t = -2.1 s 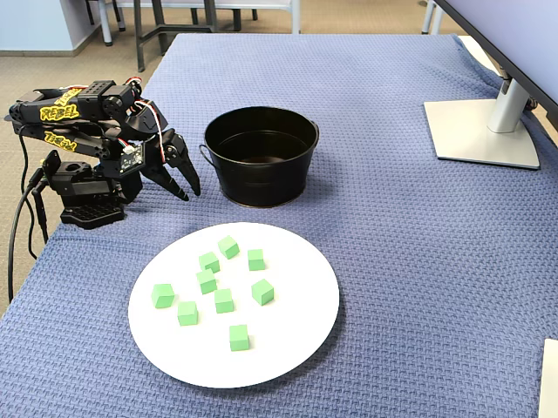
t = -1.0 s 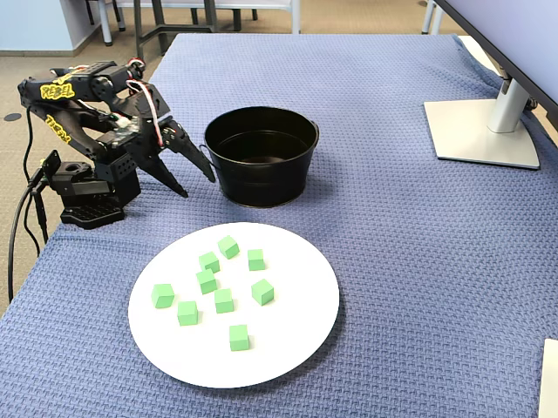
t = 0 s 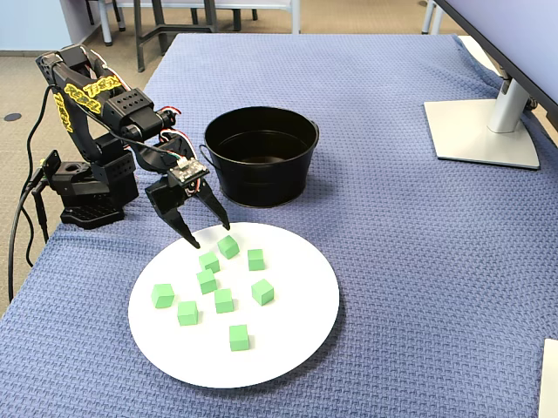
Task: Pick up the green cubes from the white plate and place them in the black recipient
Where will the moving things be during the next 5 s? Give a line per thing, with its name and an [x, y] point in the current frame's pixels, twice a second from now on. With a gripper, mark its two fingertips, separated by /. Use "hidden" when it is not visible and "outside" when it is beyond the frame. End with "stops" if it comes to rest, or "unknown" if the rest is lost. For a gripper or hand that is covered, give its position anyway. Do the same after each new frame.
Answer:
green cube: [228, 247] [228, 247] [228, 247] [228, 247] [226, 250] [209, 197] [223, 127] [257, 129] hidden hidden hidden
gripper: [204, 250]/[221, 239] [214, 254]/[231, 244] [222, 259]/[239, 249] [223, 259]/[235, 251] [224, 258]/[227, 256] [197, 205]/[200, 204] [227, 122]/[229, 121] [257, 129]/[260, 127] [250, 114]/[268, 101] [232, 186]/[237, 185] [242, 245]/[260, 244]

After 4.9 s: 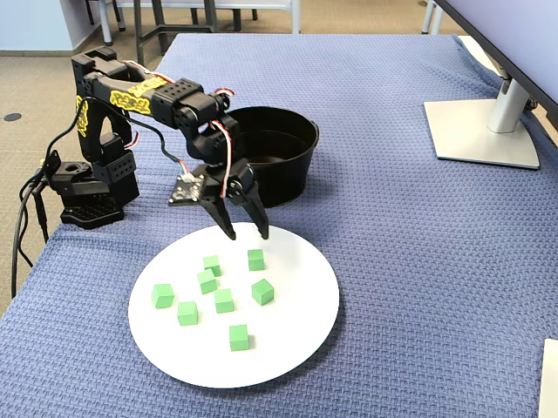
green cube: [255, 259] [255, 259] [255, 259] [255, 259] [249, 259] [246, 259] [245, 259] [244, 258] [244, 221] [245, 175] [247, 130]
gripper: [238, 240]/[255, 239] [244, 257]/[263, 256] [239, 265]/[258, 261] [241, 274]/[260, 268] [240, 275]/[253, 271] [242, 275]/[253, 272] [240, 273]/[263, 267] [237, 267]/[249, 263] [238, 260]/[242, 259] [217, 172]/[221, 171] [247, 135]/[250, 133]

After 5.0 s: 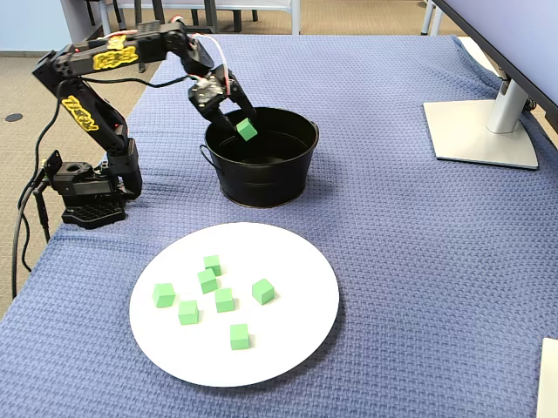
green cube: [247, 130] [249, 168] stops
green cube: [212, 266] [212, 266] [212, 266] [212, 266] [212, 266] [212, 266] [212, 266] [210, 266] [207, 256] [201, 229] [204, 159]
gripper: [247, 135]/[250, 133] [250, 134]/[279, 113] [229, 189]/[259, 180] [210, 247]/[241, 241] [196, 258]/[226, 251] [197, 268]/[225, 261] [200, 276]/[223, 270] [203, 278]/[222, 273] [203, 277]/[207, 276] [196, 258]/[199, 257] [198, 167]/[201, 166]

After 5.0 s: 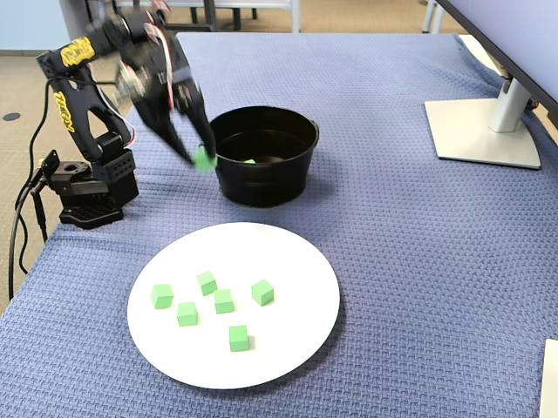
green cube: [204, 159] [245, 125] [246, 165] stops
green cube: [207, 282] [207, 282] [207, 282] [207, 282] [207, 282] [207, 282] [207, 282] [207, 282] [198, 286] [194, 271] hidden
gripper: [198, 167]/[201, 166] [243, 132]/[245, 130] [248, 134]/[272, 118] [221, 192]/[247, 181] [198, 252]/[223, 241] [193, 280]/[216, 270] [196, 291]/[220, 282] [195, 296]/[215, 289] [195, 295]/[198, 294] [190, 281]/[194, 280] [204, 188]/[207, 186]

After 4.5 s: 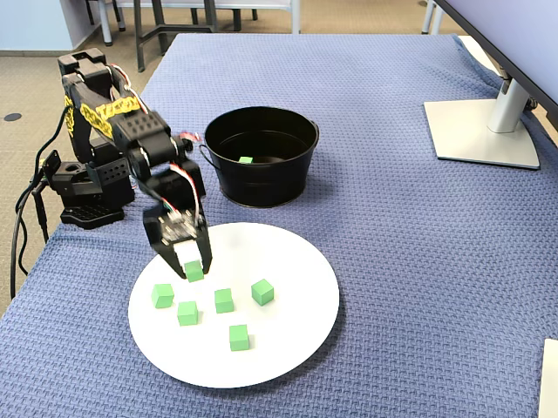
gripper: [190, 281]/[194, 280] [204, 188]/[207, 186] [247, 127]/[249, 126] [239, 132]/[266, 115] [206, 202]/[216, 199] [187, 262]/[203, 260] [181, 291]/[200, 289] [183, 305]/[207, 301] [182, 304]/[206, 301] [176, 295]/[199, 291] [174, 301]/[196, 295]

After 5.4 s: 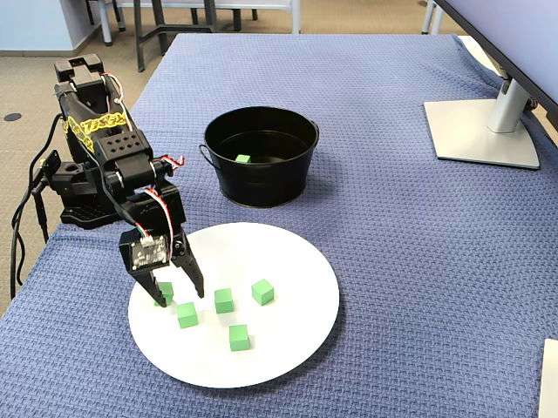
green cube: [187, 315] [187, 315] [187, 315] [179, 314] [179, 276] [192, 184] [219, 165] [249, 165] [274, 165] stops
gripper: [170, 309]/[190, 303] [172, 318]/[191, 313] [171, 327]/[188, 322] [170, 328]/[174, 327] [168, 307]/[171, 306] [180, 197]/[183, 196] [240, 128]/[243, 126] [252, 132]/[272, 117] [220, 204]/[240, 196] [207, 294]/[215, 295] [213, 287]/[232, 287]

